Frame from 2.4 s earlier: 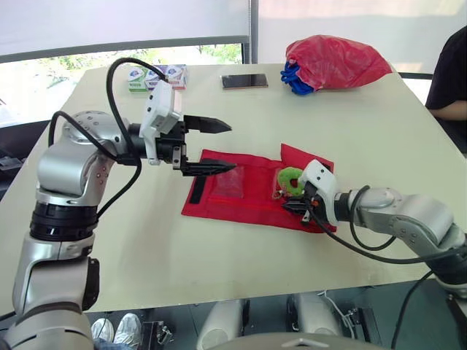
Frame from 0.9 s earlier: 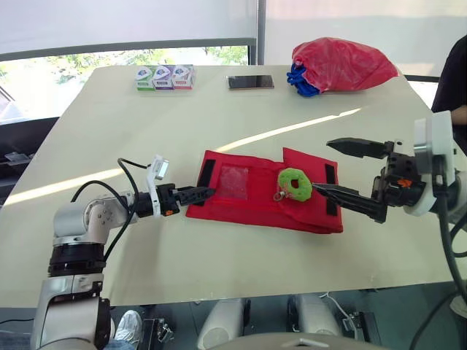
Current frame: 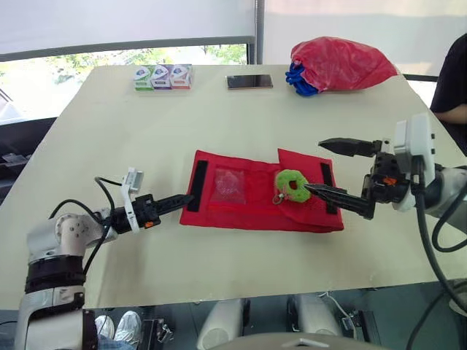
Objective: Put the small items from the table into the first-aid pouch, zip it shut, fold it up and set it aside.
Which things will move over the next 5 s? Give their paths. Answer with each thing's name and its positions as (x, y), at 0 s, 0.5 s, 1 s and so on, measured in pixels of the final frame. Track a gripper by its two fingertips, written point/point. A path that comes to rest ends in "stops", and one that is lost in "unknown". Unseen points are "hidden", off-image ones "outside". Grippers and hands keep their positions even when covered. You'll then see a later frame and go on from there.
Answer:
red first-aid pouch: (262, 192) (240, 195) (237, 186) (281, 180) (287, 185) (292, 195) (298, 195) (295, 195) stops
green plush donut keychain: (292, 186) (267, 195) (263, 200) hidden hidden hidden hidden hidden hidden hidden hidden
left gripper: (193, 198)/(194, 197) (172, 198)/(174, 197) (180, 174)/(182, 172) (287, 154)/(290, 155) (305, 165)/(307, 165) (316, 190)/(319, 193) (323, 193)/(330, 203) (319, 195)/(323, 207) (315, 194)/(318, 209) (310, 181)/(312, 201) (292, 154)/(293, 182)
right gripper: (318, 144)/(304, 186) (301, 162)/(290, 187) (274, 190)/(273, 192) (277, 191)/(276, 194) (308, 172)/(305, 177) (370, 178)/(360, 195) (383, 173)/(362, 205) (399, 179)/(379, 211) (409, 184)/(391, 216) (395, 180)/(378, 211) (374, 171)/(358, 198)

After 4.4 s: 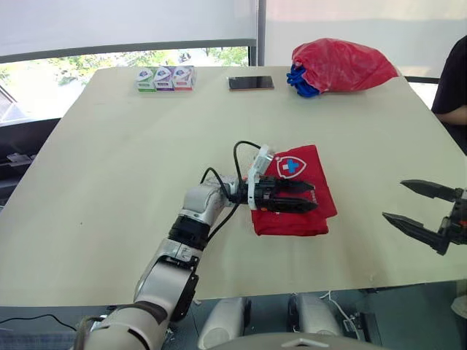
red first-aid pouch: (293, 194) (293, 194) (293, 194) (292, 195) (292, 196) (292, 196) (292, 196) (293, 197) (289, 197) (287, 196) (282, 193)
left gripper: (315, 187)/(318, 206) (290, 155)/(290, 182) (301, 147)/(306, 179) (308, 174)/(312, 194) (315, 202)/(317, 209) (320, 203)/(322, 207) (329, 175)/(331, 177) (320, 177)/(321, 180) (292, 158)/(293, 165) (237, 162)/(231, 194) (218, 159)/(212, 201)
right gripper: (400, 182)/(382, 214) (377, 168)/(358, 198) (366, 182)/(358, 197) (379, 182)/(365, 204) (391, 182)/(373, 211) (394, 183)/(375, 213) (394, 182)/(375, 212) (392, 183)/(373, 213) (383, 185)/(365, 211) (341, 191)/(325, 209) (312, 195)/(304, 201)

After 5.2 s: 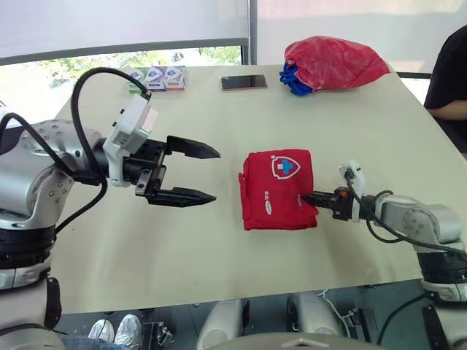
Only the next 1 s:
red first-aid pouch: (279, 190) (325, 152) (372, 124)
left gripper: (220, 156)/(216, 198) (217, 131)/(221, 168) (209, 109)/(223, 139)
right gripper: (304, 195)/(301, 197) (355, 159)/(336, 161) (410, 129)/(370, 134)

